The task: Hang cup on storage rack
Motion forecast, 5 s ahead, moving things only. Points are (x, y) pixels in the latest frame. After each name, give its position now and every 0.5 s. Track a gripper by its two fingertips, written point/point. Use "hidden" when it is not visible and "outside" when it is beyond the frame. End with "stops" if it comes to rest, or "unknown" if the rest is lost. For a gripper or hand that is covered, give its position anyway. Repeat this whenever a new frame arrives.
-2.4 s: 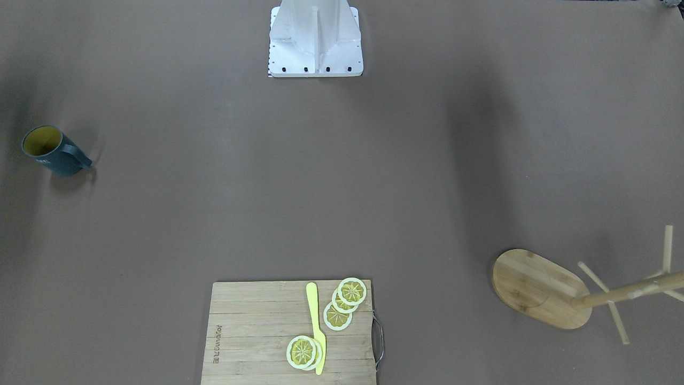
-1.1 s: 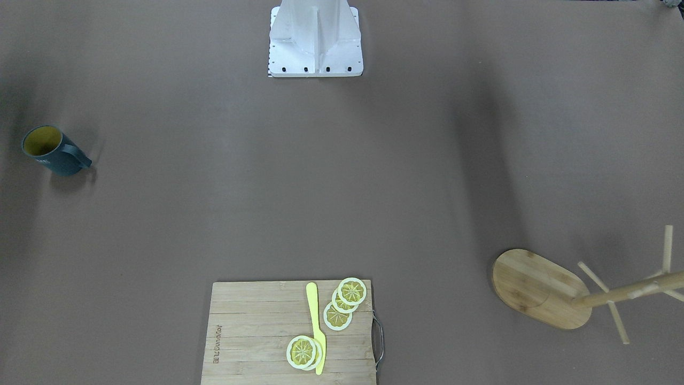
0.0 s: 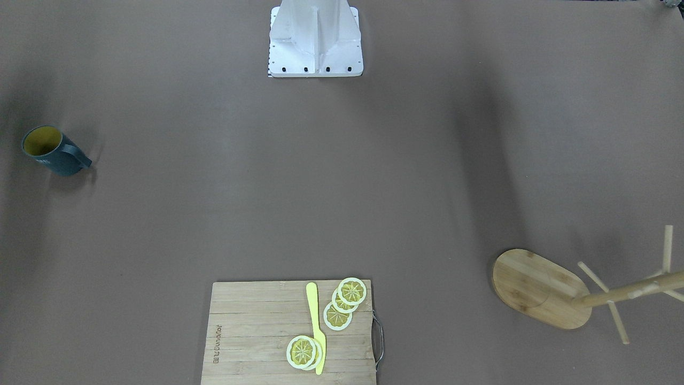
blue mug with yellow interior: (56, 151) (56, 151) (56, 151) (56, 151) (56, 151) (56, 151) (52, 150) (47, 148) (58, 153) (102, 170) (146, 187)
robot's right gripper: outside outside outside (15, 128)/outside (42, 135)/(15, 120) (49, 140)/(23, 124) (47, 144)/(28, 132) (45, 140)/(43, 138) (17, 139)/(16, 138) outside (94, 190)/(92, 191)

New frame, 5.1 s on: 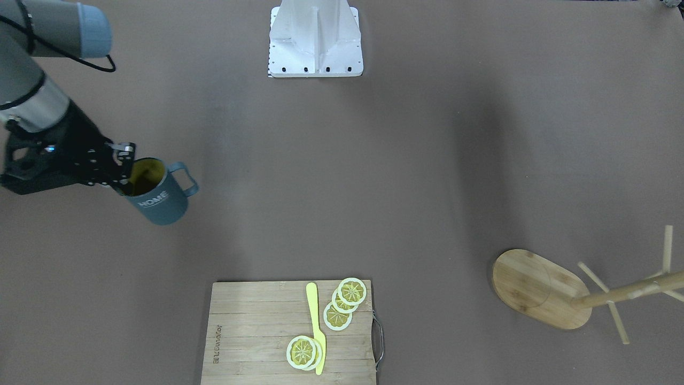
blue mug with yellow interior: (157, 191) (212, 191) (268, 191) (314, 191) stops
robot's left gripper: outside outside outside outside outside outside outside/(678, 100) (621, 94)/(583, 70) (508, 141)/(471, 115) (427, 165)/(396, 139) (378, 177)/(350, 152)
robot's right gripper: (130, 191)/(128, 192) (238, 189)/(236, 190) (276, 199)/(274, 200) (294, 192)/(292, 192) (298, 186)/(296, 187) (318, 179)/(296, 183) (323, 176)/(283, 180) (292, 196)/(252, 198) (259, 215)/(218, 215) (213, 229)/(172, 226) (127, 252)/(87, 244)

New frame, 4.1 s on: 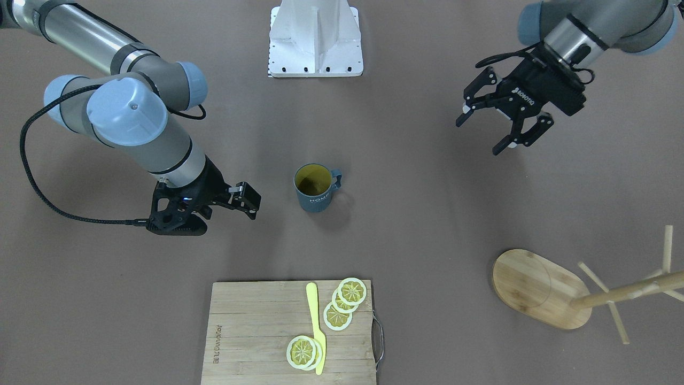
blue mug with yellow interior: (315, 188) (315, 188) (315, 188) (315, 188) (315, 188) (314, 188) (313, 188) (311, 189) (309, 191) (321, 202) (348, 224)
robot's left gripper: (491, 152)/(457, 126) (410, 166)/(379, 140) (371, 180)/(344, 155) (356, 181)/(330, 155) (347, 180)/(322, 154) (337, 178)/(322, 162) (337, 182)/(324, 169) (338, 184)/(325, 172) (331, 183)/(323, 174) (325, 178)/(319, 172) (334, 186)/(327, 180)
robot's right gripper: (252, 217)/(211, 217) (196, 234)/(156, 230) (98, 259)/(57, 252) outside outside outside outside outside outside outside outside

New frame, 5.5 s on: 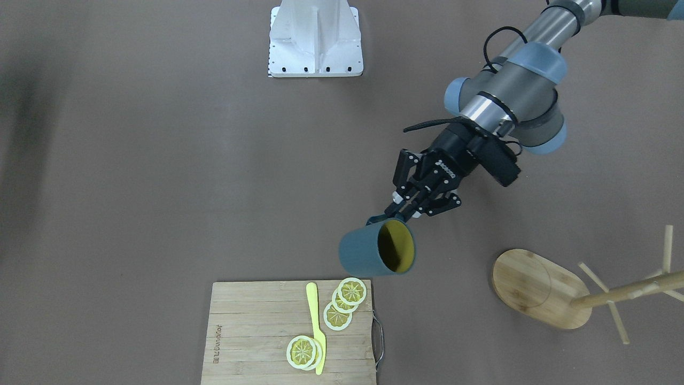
blue mug with yellow interior: (377, 247) (435, 245) (493, 242) (524, 248) (545, 256) (566, 265) (586, 276) (603, 287) (609, 287) (615, 288) (619, 287)
robot's left gripper: (396, 223)/(388, 216) (455, 231)/(450, 225) (495, 215)/(496, 209) (540, 215)/(548, 210) (565, 224)/(576, 219) (563, 229)/(574, 225) (571, 242)/(582, 239) (589, 252)/(601, 250) (596, 255)/(608, 253) (602, 255)/(615, 253) (605, 253)/(617, 252)

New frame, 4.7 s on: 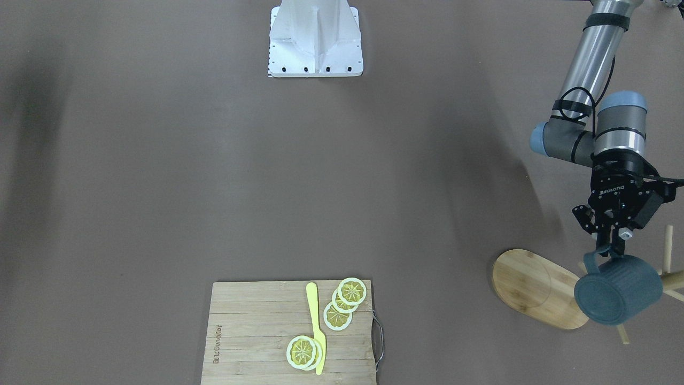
blue mug with yellow interior: (618, 288) (620, 286) (623, 290) (627, 303) (625, 300) stops
robot's left gripper: (603, 254)/(616, 252) (606, 252)/(618, 251) (608, 252)/(620, 250) (600, 247)/(639, 241) (604, 226)/(660, 216) (627, 174)/outside (642, 85)/outside (680, 31)/outside outside outside outside

